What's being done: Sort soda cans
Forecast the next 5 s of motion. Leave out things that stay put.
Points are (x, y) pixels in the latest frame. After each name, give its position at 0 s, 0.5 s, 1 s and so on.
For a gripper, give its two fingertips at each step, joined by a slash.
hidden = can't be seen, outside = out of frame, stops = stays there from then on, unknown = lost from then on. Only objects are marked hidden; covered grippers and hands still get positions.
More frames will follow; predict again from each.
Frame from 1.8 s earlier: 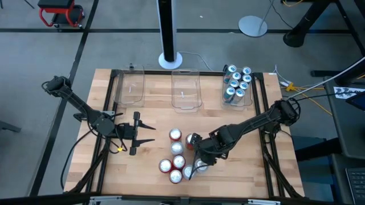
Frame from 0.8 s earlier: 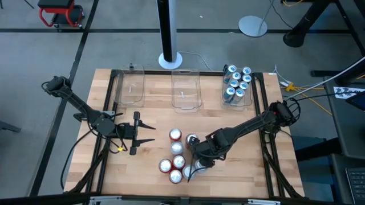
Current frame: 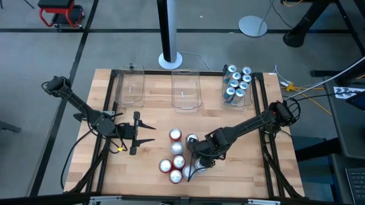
robot's right gripper: (207, 156)/(195, 152) (209, 156)/(194, 151) (206, 157)/(193, 152) (206, 156)/(195, 151) (213, 153)/(203, 147) (222, 140)/(212, 134) (217, 113)/(208, 105) (202, 89)/(197, 79) (197, 84)/(192, 74) stops

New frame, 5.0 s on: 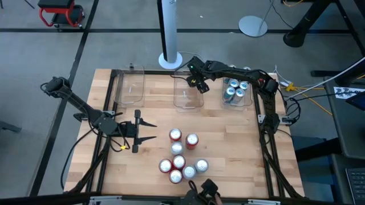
robot's right gripper: (196, 84)/(192, 74) (197, 83)/(192, 72) (198, 79)/(192, 67) (202, 105)/(192, 94) (208, 139)/(196, 129) (208, 160)/(197, 148) (205, 171)/(193, 159) (208, 173)/(196, 162) (206, 172)/(195, 162) (208, 169)/(199, 161) (219, 159)/(210, 151)

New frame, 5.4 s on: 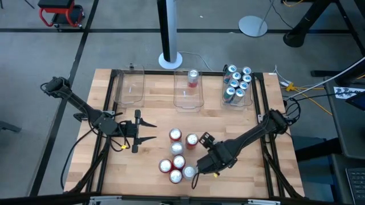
robot's left gripper: (157, 127)/(157, 136) (157, 127)/(157, 136) (157, 127)/(157, 136) (157, 127)/(157, 136) (157, 127)/(157, 136) (157, 127)/(157, 136) (157, 127)/(157, 136) (157, 127)/(157, 137) (157, 127)/(157, 136) (157, 128)/(157, 137) (159, 116)/(161, 125)
robot's right gripper: (219, 152)/(210, 143) (214, 124)/(207, 115) (207, 98)/(200, 88) (199, 90)/(194, 80) (198, 91)/(193, 82) (198, 92)/(192, 82) (199, 91)/(193, 80) (194, 95)/(185, 84) (212, 110)/(205, 101) (217, 131)/(219, 122) (217, 131)/(220, 123)

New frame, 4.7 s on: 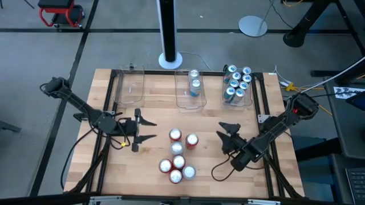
robot's left gripper: (158, 125)/(157, 135) (163, 114)/(165, 123) (165, 110)/(167, 118) (163, 107)/(166, 116) (163, 108)/(166, 117) (161, 97)/(165, 105) (166, 107)/(166, 107) (167, 105)/(169, 110) (172, 103)/(175, 117) (178, 130)/(176, 146) (181, 137)/(176, 155)

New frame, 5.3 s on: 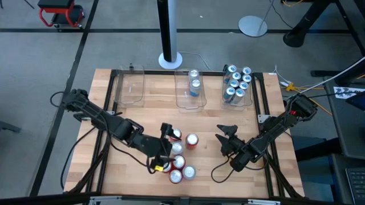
robot's left gripper: (181, 141)/(175, 159) (180, 136)/(176, 152) (180, 139)/(174, 154) (182, 139)/(175, 153) (182, 139)/(174, 153) (183, 140)/(176, 154) (183, 138)/(176, 153) (183, 141)/(175, 155) (183, 143)/(175, 157) (182, 144)/(175, 155) (183, 143)/(178, 154)

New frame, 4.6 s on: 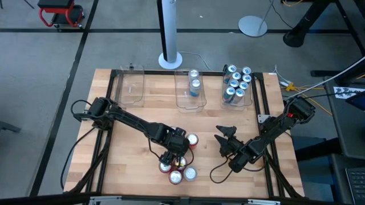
silver can with orange label: hidden (180, 146) (181, 131) (182, 106) (181, 76) (179, 66) (181, 74) (181, 78) (182, 81) stops
robot's left gripper: (181, 145)/(176, 155) (182, 142)/(177, 153) (180, 131)/(176, 143) (182, 105)/(181, 118) (176, 70)/(181, 80) (176, 69)/(181, 77) (178, 74)/(184, 82) (179, 75)/(184, 83) (178, 71)/(184, 81) (180, 81)/(183, 94) (189, 129)/(185, 145)

